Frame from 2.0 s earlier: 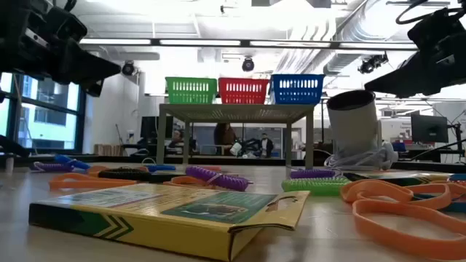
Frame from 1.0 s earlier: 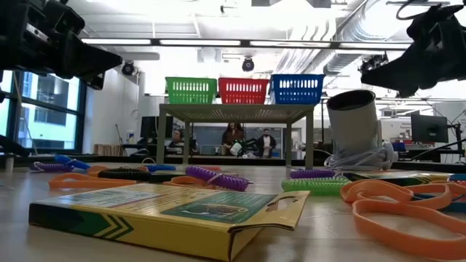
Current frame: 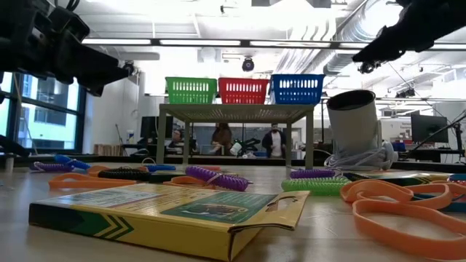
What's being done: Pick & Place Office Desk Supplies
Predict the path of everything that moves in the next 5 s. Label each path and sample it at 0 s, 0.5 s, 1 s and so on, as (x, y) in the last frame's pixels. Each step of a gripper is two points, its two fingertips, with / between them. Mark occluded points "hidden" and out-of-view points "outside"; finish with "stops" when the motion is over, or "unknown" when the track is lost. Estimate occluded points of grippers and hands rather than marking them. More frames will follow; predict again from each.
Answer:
purple spiral wrist coil: (315, 174) (315, 174) (315, 174) (315, 174) (315, 174) (313, 175) (314, 174) (311, 167) (308, 125) (309, 63) (298, 7)
robot's right gripper: (359, 56)/(351, 62) (356, 51)/(347, 58) (383, 93)/(363, 97) (339, 130)/(329, 130) (314, 159)/(308, 158) (305, 183)/(300, 179) (298, 181)/(297, 179) (297, 168)/(297, 168) (292, 119)/(292, 119) (298, 48)/(298, 48) outside

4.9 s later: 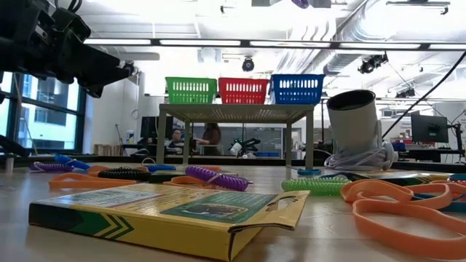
purple spiral wrist coil: (300, 1) (289, 29) (291, 65) (291, 90) hidden hidden hidden hidden hidden hidden hidden
robot's left gripper: (129, 69)/(120, 58) (129, 69)/(120, 58) (129, 69)/(121, 59) (129, 69)/(121, 59) (129, 69)/(121, 59) (129, 69)/(121, 59) (129, 69)/(121, 59) (129, 69)/(121, 59) (129, 79)/(121, 70) stops
robot's right gripper: outside (278, 26)/(278, 26) (284, 67)/(284, 67) (281, 91)/(282, 91) (277, 88)/(282, 90) (268, 71)/(279, 76) outside/(277, 10) outside outside (361, 8)/(350, 41) (344, 115)/(345, 120)

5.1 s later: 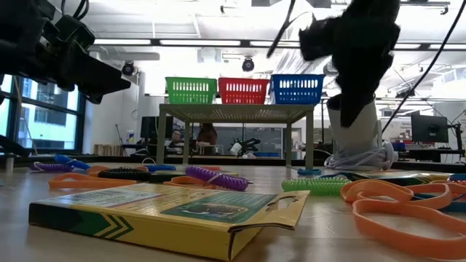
blue rubber band: (335, 178) (335, 178) (335, 178) (335, 178) (336, 179) (337, 179) (337, 179) (335, 172) (350, 124) (399, 41) (384, 28)
robot's left gripper: (129, 80)/(121, 70) (129, 80)/(121, 70) (129, 80)/(121, 70) (129, 80)/(121, 70) (129, 81)/(120, 71) (129, 81)/(121, 71) (129, 81)/(121, 71) (129, 81)/(121, 71) (129, 80)/(120, 70) (128, 71)/(118, 59) (131, 45)/(120, 31)
robot's right gripper: (342, 128)/(342, 130) (342, 173)/(331, 166) (331, 169)/(322, 163) (323, 171)/(316, 165) (332, 181)/(325, 175) (334, 187)/(327, 184) (332, 188)/(332, 188) (337, 174)/(337, 174) (349, 121)/(349, 121) (381, 54)/(381, 54) (376, 19)/(375, 19)

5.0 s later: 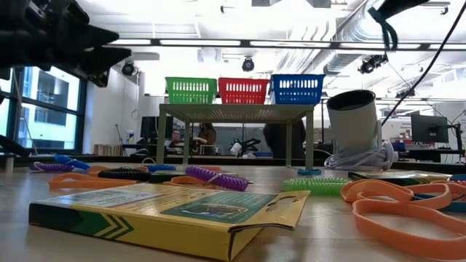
blue rubber band: (384, 28) (392, 8) (362, 32) (321, 43) (283, 54) (260, 67) (256, 73) (248, 77) (248, 83) stops
robot's left gripper: (131, 45)/(120, 31) (135, 41)/(122, 27) (159, 31)/(148, 16) (190, 44)/(183, 29) (226, 61)/(223, 53) (239, 55)/(236, 47) (240, 58)/(238, 47) (244, 50)/(242, 38) (244, 61)/(244, 48) (245, 64)/(244, 51) (247, 61)/(246, 51)
robot's right gripper: (376, 19)/(375, 19) outside (355, 40)/(355, 40) (308, 16)/(308, 16) (275, 50)/(275, 50) (256, 59)/(256, 59) (252, 59)/(252, 59) (247, 72)/(247, 72) stops

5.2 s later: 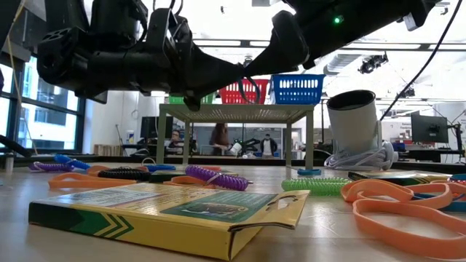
blue rubber band: (249, 85) (242, 88) (240, 96) (224, 71) (207, 53) (197, 65) (198, 88) (198, 92) hidden hidden hidden
robot's left gripper: (246, 59)/(246, 57) (246, 61)/(246, 60) (243, 65)/(243, 65) (234, 50)/(233, 50) (227, 5)/(227, 5) (201, 57)/(201, 57) (203, 69)/(203, 69) (200, 69)/(205, 66) (200, 69)/(205, 66) (195, 58)/(201, 55) (206, 58)/(212, 55)
robot's right gripper: (244, 72)/(244, 72) (244, 71)/(247, 70) (259, 48)/(268, 47) (308, 19)/(320, 12) (300, 39)/(308, 35) (301, 43)/(308, 40) (301, 45)/(308, 42) (301, 44)/(308, 42) (302, 46)/(308, 44) (293, 53)/(299, 52) (295, 57)/(300, 55)

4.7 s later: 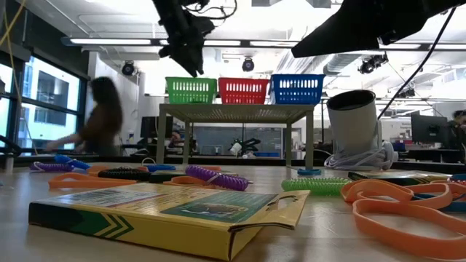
robot's left gripper: (198, 65)/(204, 62) (204, 45)/(209, 42) (161, 24)/(165, 20) (133, 17)/(133, 12) (145, 47)/(146, 41) (185, 55)/(184, 47) (191, 54)/(188, 44) (192, 68)/(189, 59) (192, 68)/(189, 59) (192, 68)/(189, 60) (202, 40)/(199, 27)
robot's right gripper: (293, 52)/(299, 52) (296, 58)/(301, 56) (295, 56)/(300, 59) (297, 52)/(301, 57) (294, 55)/(297, 63) (347, 35)/(333, 55) (336, 28)/(320, 53) outside/(305, 28) (359, 65)/(349, 96) (309, 60)/(303, 88) (314, 65)/(310, 87)

